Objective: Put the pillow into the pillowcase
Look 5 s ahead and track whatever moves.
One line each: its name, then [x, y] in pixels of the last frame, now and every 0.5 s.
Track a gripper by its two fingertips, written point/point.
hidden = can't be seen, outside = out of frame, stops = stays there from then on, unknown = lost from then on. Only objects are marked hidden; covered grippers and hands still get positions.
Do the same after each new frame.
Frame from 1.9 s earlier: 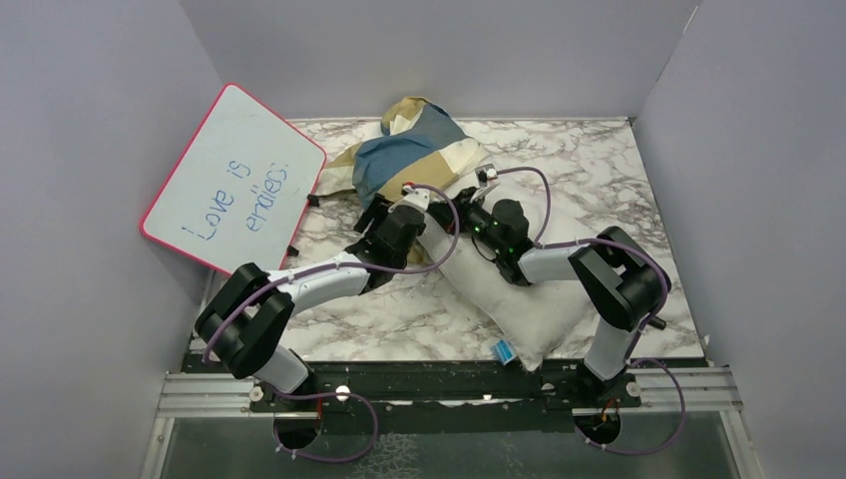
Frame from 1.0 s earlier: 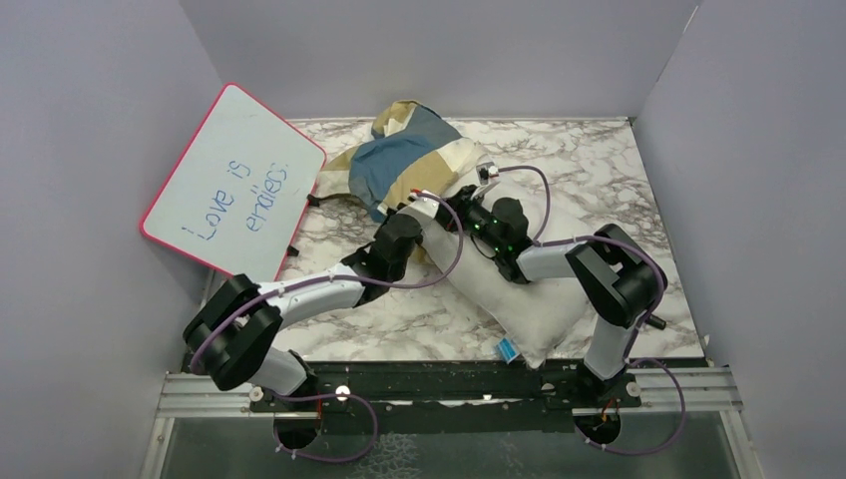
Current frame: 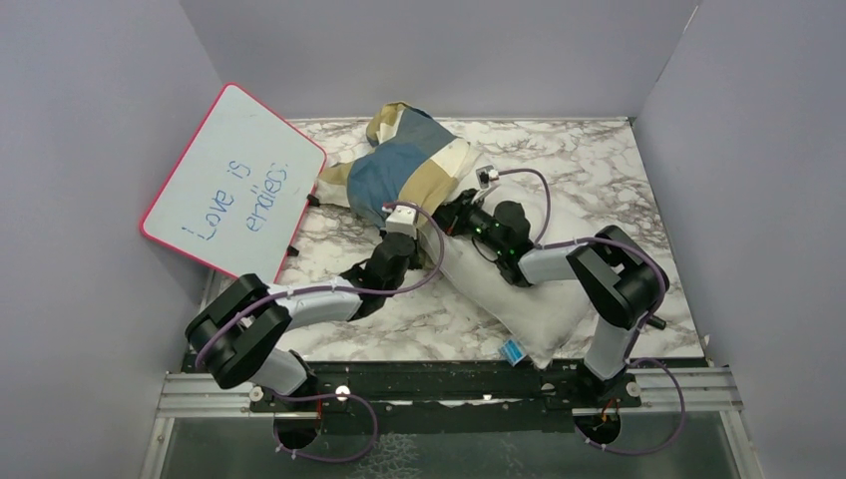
white pillow: [504, 251] [508, 250] [513, 248] [514, 247] [515, 246] [518, 239] [520, 235] [525, 234] [531, 240] stops
blue, tan and cream pillowcase: [400, 167] [399, 171] [398, 175] [398, 176] [399, 178] [396, 187] [396, 190] [400, 194] [398, 209] [396, 214] [403, 172]
robot's left gripper: [419, 239]/[419, 239] [428, 253]/[428, 253] [428, 258]/[428, 258] [428, 258]/[428, 258] [432, 252]/[432, 252] [443, 277]/[445, 278] [439, 261]/[455, 265] [444, 262]/[470, 270] [450, 257]/[477, 266] [432, 275]/[453, 279] [426, 233]/[435, 234]
robot's right gripper: [425, 207]/[426, 207] [427, 215]/[428, 214] [436, 225]/[442, 222] [443, 213]/[454, 206] [441, 237]/[441, 237] [443, 240]/[445, 240] [462, 214]/[478, 205] [495, 162]/[516, 158] [493, 192]/[495, 192] [492, 191]/[492, 191] [500, 179]/[501, 179]

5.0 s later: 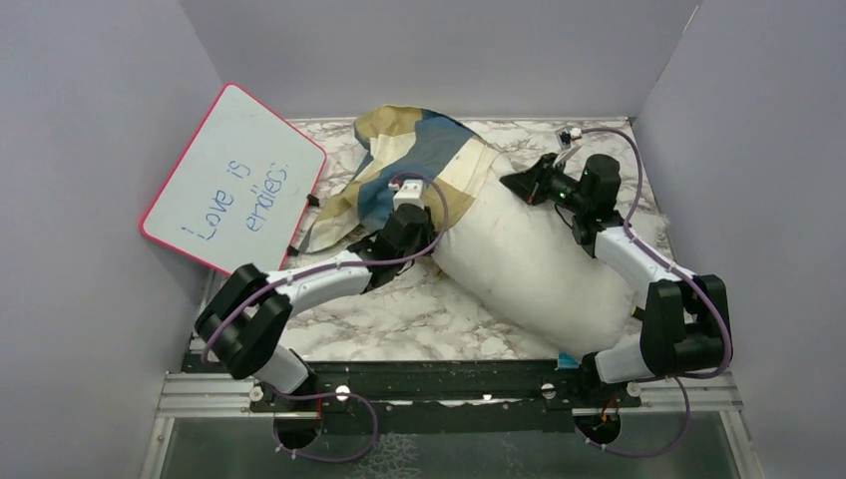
white pillow: [531, 239] [543, 232] [543, 230] [543, 233] [542, 236] [541, 238] [541, 238] [534, 239] [523, 236] [515, 232] [518, 225]
blue, tan and cream pillowcase: [403, 172] [415, 179] [416, 177] [415, 182] [413, 186] [410, 188] [411, 187] [406, 186] [398, 183] [396, 177] [410, 160]
robot's left gripper: [426, 232]/[436, 233] [442, 258]/[463, 267] [442, 219]/[462, 225] [456, 177]/[481, 185] [471, 183]/[471, 183] [485, 195]/[485, 195] [490, 178]/[490, 178] [510, 194]/[510, 194] [447, 212]/[465, 219] [413, 247]/[429, 250] [434, 199]/[445, 202]
robot's right gripper: [501, 179]/[501, 179] [509, 166]/[509, 165] [503, 170]/[503, 170] [491, 192]/[492, 192] [482, 202]/[482, 201] [478, 203]/[478, 203] [476, 202]/[476, 202] [471, 203]/[471, 203] [465, 195]/[466, 195] [469, 169]/[485, 168] [479, 203]/[501, 191]

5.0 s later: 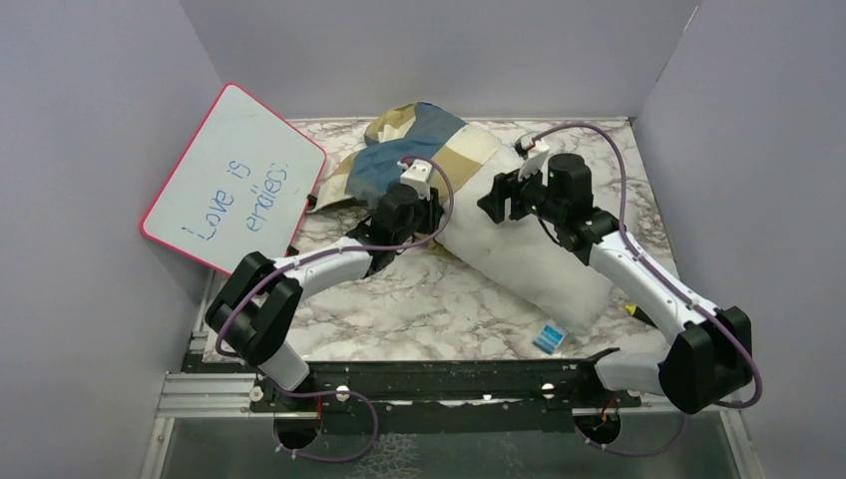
blue, tan and cream pillowcase: [410, 160] [413, 160] [416, 160] [417, 159] [409, 151] [404, 150] [396, 156] [398, 162] [397, 167] stops
robot's left gripper: [432, 206]/[442, 209] [414, 192]/[434, 196] [377, 215]/[397, 213] [389, 237]/[406, 234] [416, 224]/[438, 226] [436, 208]/[438, 207] [454, 224]/[454, 224] [458, 237]/[458, 237] [450, 254]/[464, 257] [433, 225]/[458, 231] [427, 184]/[457, 191]
robot's right gripper: [479, 202]/[501, 191] [457, 227]/[478, 204] [443, 239]/[463, 205] [455, 204]/[456, 203] [458, 183]/[459, 182] [456, 181]/[457, 180] [446, 174]/[447, 173] [447, 191]/[448, 191] [446, 209]/[462, 201] [484, 183]/[488, 182] [464, 194]/[464, 194]

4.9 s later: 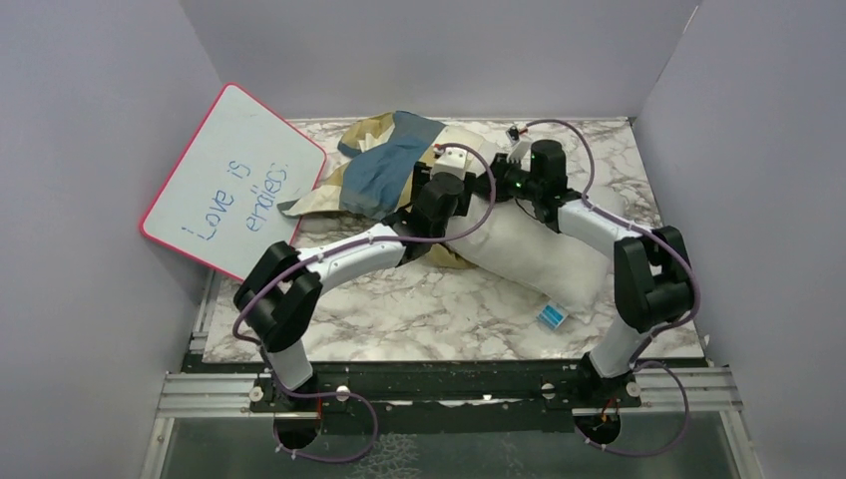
robot's left gripper: [430, 182]/[460, 188] [432, 183]/[450, 189] [433, 171]/[450, 178] [423, 151]/[443, 158] [460, 174]/[460, 174] [461, 189]/[463, 190] [434, 212]/[460, 218] [406, 256]/[432, 259] [450, 270]/[450, 270] [456, 268]/[467, 270] [458, 228]/[473, 232]

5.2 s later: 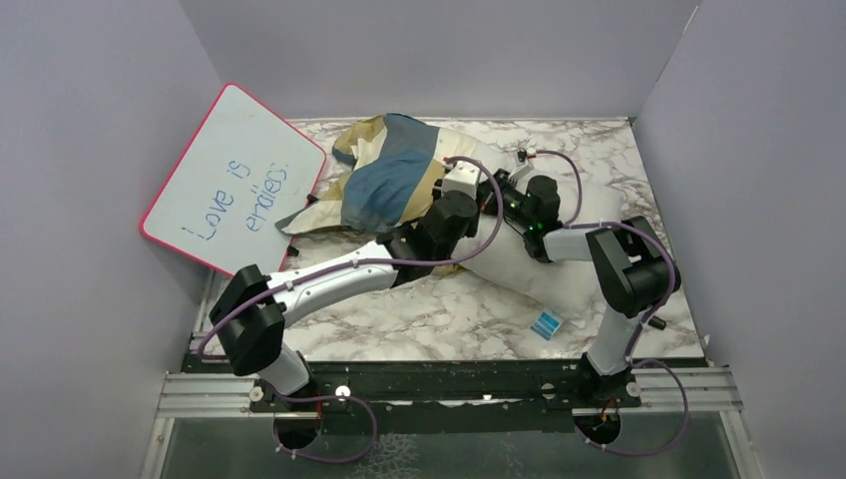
white pillow: [520, 221] [520, 221] [520, 221] [520, 221] [520, 221] [518, 222] [518, 224] [525, 219] [552, 192] [538, 202] [538, 201]
blue, tan and cream pillowcase: [389, 180] [389, 180] [389, 180] [390, 177] [386, 179] [386, 178] [388, 178] [399, 166] [436, 125] [416, 143] [410, 140]
robot's left gripper: [456, 202]/[472, 206] [449, 175]/[466, 181] [450, 179]/[452, 180] [473, 195]/[473, 195] [456, 190]/[462, 191] [449, 199]/[455, 200] [448, 206]/[454, 207] [454, 203]/[460, 204] [466, 195]/[472, 196] [426, 181]/[446, 184] [445, 149]/[471, 155]
robot's right gripper: [457, 190]/[457, 190] [457, 191]/[457, 191] [457, 191]/[457, 191] [457, 192]/[457, 192] [465, 189]/[473, 189] [494, 148]/[515, 146] [485, 174]/[498, 174] [488, 162]/[488, 162] [488, 158]/[488, 157] [480, 178]/[480, 178] [475, 175]/[475, 175]

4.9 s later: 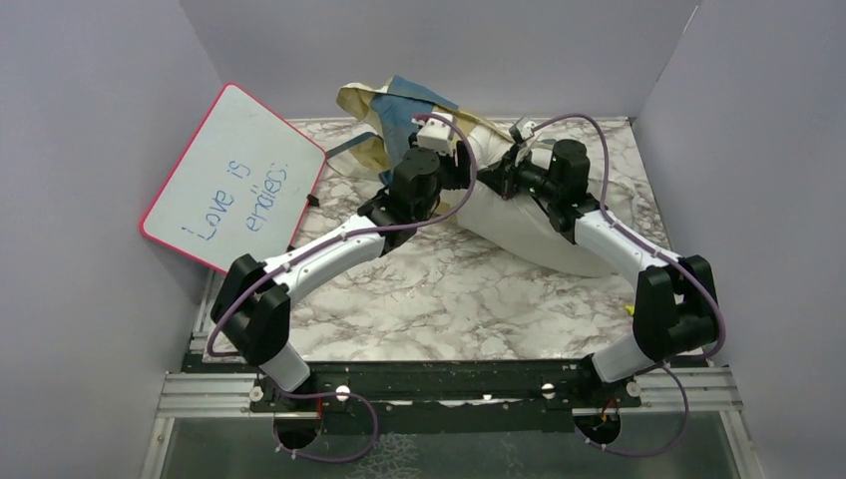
robot's left gripper: [443, 150]/[469, 156] [461, 152]/[461, 153] [460, 157]/[460, 157] [456, 159]/[464, 161] [457, 161]/[464, 164] [474, 164]/[476, 165] [495, 175]/[495, 175] [450, 167]/[476, 175] [441, 160]/[461, 165] [447, 164]/[467, 170] [453, 156]/[457, 157]
robot's right gripper: [475, 175]/[475, 174] [474, 175]/[474, 175] [474, 158]/[486, 152] [474, 160]/[480, 157] [472, 160]/[474, 159] stops

